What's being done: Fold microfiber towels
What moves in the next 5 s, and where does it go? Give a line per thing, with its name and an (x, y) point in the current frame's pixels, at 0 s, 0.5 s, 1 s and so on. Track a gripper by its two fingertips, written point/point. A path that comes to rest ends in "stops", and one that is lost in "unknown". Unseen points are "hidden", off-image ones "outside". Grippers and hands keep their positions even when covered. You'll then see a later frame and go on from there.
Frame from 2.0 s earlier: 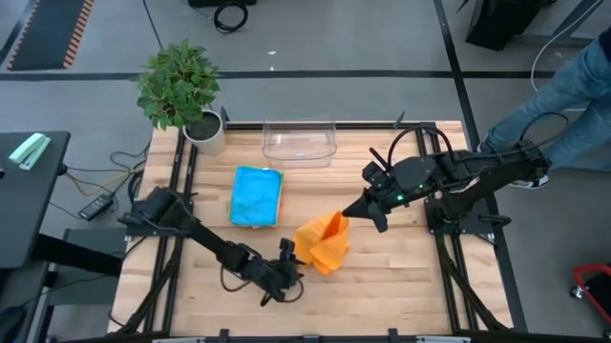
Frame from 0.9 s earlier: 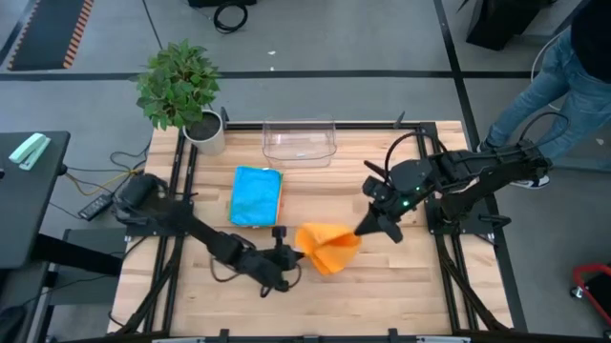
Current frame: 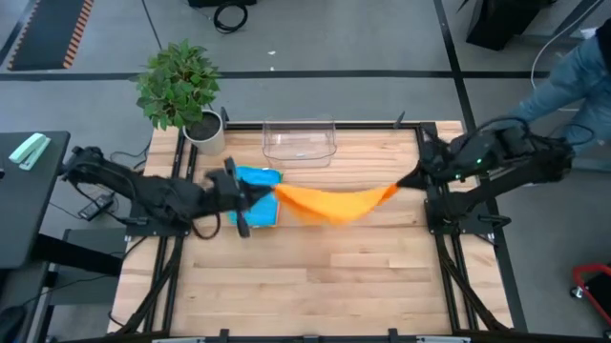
orange microfiber towel: (334, 204) (332, 210) (331, 225) (330, 231) (325, 218) (325, 218) (325, 218) (330, 219) (345, 221) (355, 232) (357, 247)
robot's left gripper: (276, 190)/(276, 190) (257, 178)/(257, 178) (280, 242)/(280, 242) (285, 207)/(285, 207) (290, 204)/(290, 204) (290, 203)/(290, 203) (290, 204)/(290, 204) (288, 204)/(289, 204) (284, 205)/(284, 205) (279, 245)/(279, 245) (276, 270)/(276, 271)
robot's right gripper: (395, 189)/(395, 189) (401, 167)/(401, 167) (401, 222)/(401, 222) (378, 183)/(381, 179) (341, 223)/(346, 216) (321, 236)/(327, 230) (319, 236)/(325, 230) (323, 229)/(323, 229) (370, 223)/(370, 223) (385, 237)/(385, 236) (380, 252)/(383, 249)

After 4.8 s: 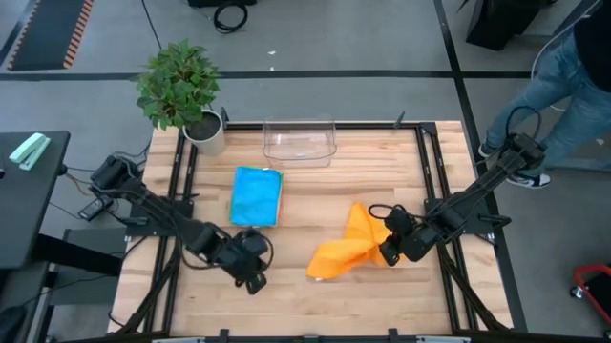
orange microfiber towel: (357, 247) (357, 248) (357, 247) (358, 247) (358, 247) (353, 249) (340, 258) (329, 265) stops
robot's left gripper: (267, 267)/(267, 267) (308, 265)/(306, 273) (307, 273)/(301, 285) (311, 270)/(306, 280) (305, 276)/(305, 277) (304, 279)/(304, 280) (274, 290)/(274, 290) (264, 294)/(264, 294) (264, 291)/(259, 299) (303, 252)/(301, 258) (318, 232)/(318, 232)
robot's right gripper: (380, 246)/(382, 245) (378, 252)/(382, 248) (378, 251)/(382, 247) (377, 249)/(381, 245) (378, 251)/(381, 247) (374, 252)/(378, 248) (389, 238)/(389, 238) (389, 215)/(390, 215) (374, 226)/(382, 220) (346, 288)/(347, 288) (345, 309)/(345, 309)

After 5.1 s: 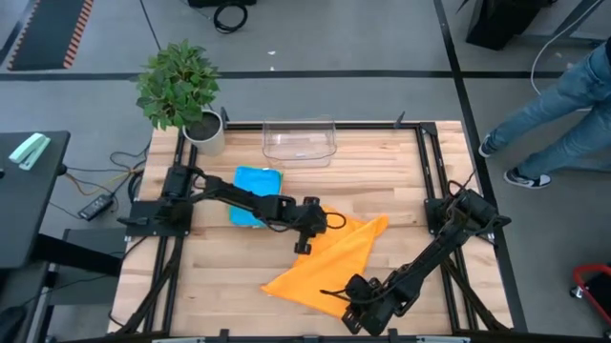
robot's left gripper: (320, 231)/(320, 231) (312, 218)/(312, 218) (303, 211)/(303, 212) (314, 217)/(312, 222) (265, 262)/(261, 270) (270, 298)/(264, 304) (279, 293)/(269, 304) (280, 291)/(273, 300) (278, 293)/(272, 301) (277, 293)/(273, 298) (276, 297)/(276, 298)
robot's right gripper: (348, 309)/(348, 309) (351, 311)/(351, 311) (368, 322)/(368, 322) (367, 328)/(368, 324) (375, 337)/(372, 324) (373, 336)/(370, 323) (373, 334)/(369, 322) (369, 341)/(365, 329) (366, 339)/(363, 327) (364, 335)/(363, 327) (364, 331)/(364, 331)

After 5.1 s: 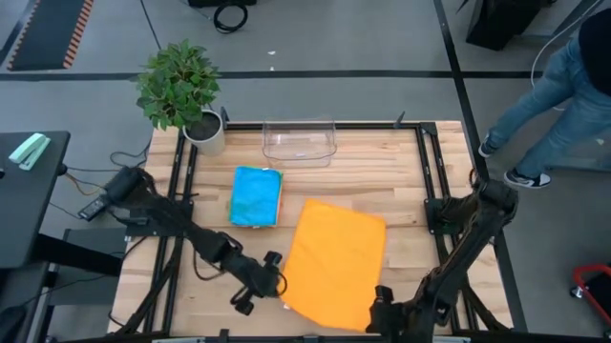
orange microfiber towel: (333, 265) (332, 258) (334, 253) (334, 249) (335, 247) (335, 246) (335, 246) (335, 246) (335, 247) (334, 253) (329, 255)
robot's left gripper: (278, 296)/(278, 296) (283, 283)/(283, 284) (301, 233)/(301, 233) (300, 216)/(300, 217) (299, 216)/(299, 216) (300, 213)/(302, 217) (314, 215)/(314, 229) (300, 262)/(300, 263) (298, 264)/(298, 265) (292, 265)/(292, 266) (280, 256)/(280, 257)
robot's right gripper: (365, 330)/(365, 330) (369, 302)/(369, 302) (374, 256)/(374, 256) (375, 241)/(375, 241) (380, 234)/(380, 234) (381, 232)/(381, 232) (380, 233)/(384, 230) (374, 241)/(375, 240) (376, 238)/(376, 238) (379, 254)/(379, 254) (369, 275)/(369, 274)

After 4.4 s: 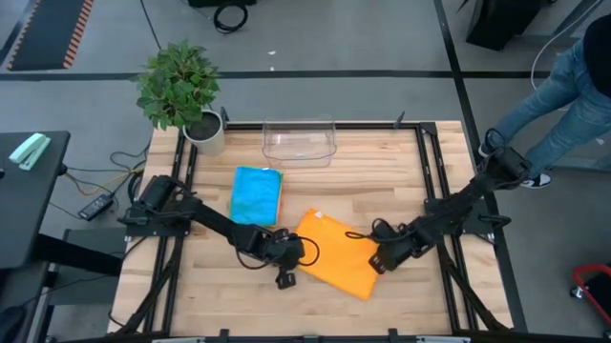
orange microfiber towel: (334, 252) (330, 255) (326, 257) (325, 258) (326, 257) (327, 256) (327, 256) (327, 257) (330, 261) stops
robot's left gripper: (294, 264)/(294, 265) (282, 257)/(282, 257) (281, 260)/(281, 261) (285, 254)/(285, 255) (296, 241)/(296, 242) (288, 283)/(286, 288) (317, 294)/(308, 308) (323, 299)/(316, 310) (320, 298)/(317, 305) (319, 298)/(319, 298) (304, 298)/(304, 299)
robot's right gripper: (378, 250)/(378, 250) (370, 274)/(370, 273) (362, 262)/(362, 262) (367, 271)/(367, 271) (362, 291)/(362, 291) (376, 283)/(370, 274) (376, 280)/(369, 272) (372, 283)/(364, 276) (370, 282)/(364, 277) (370, 283)/(368, 281) (359, 303)/(359, 300)

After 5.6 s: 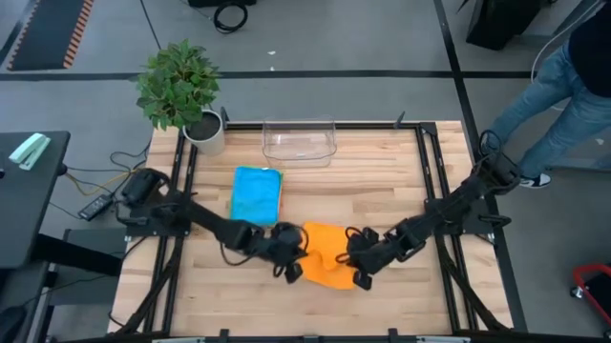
orange microfiber towel: (328, 254) (327, 247) (328, 242) (330, 242) (331, 242) (332, 242) (332, 242) (332, 242) (333, 253) (316, 245) (289, 222)
robot's left gripper: (306, 254)/(306, 254) (304, 229)/(304, 229) (311, 222)/(311, 222) (311, 216)/(312, 221) (310, 233)/(311, 244) (307, 241)/(308, 250) (285, 238)/(286, 246) (260, 226)/(262, 232) (251, 222)/(253, 228) (247, 219)/(249, 224) (237, 210)/(239, 214)
robot's right gripper: (347, 266)/(348, 264) (355, 243)/(356, 241) (360, 241)/(361, 240) (362, 237)/(363, 235) (362, 237)/(364, 235) (351, 232)/(358, 224) (336, 228)/(341, 214) (333, 234)/(337, 220) (336, 241)/(336, 240) (315, 240)/(315, 240) (287, 229)/(287, 229)

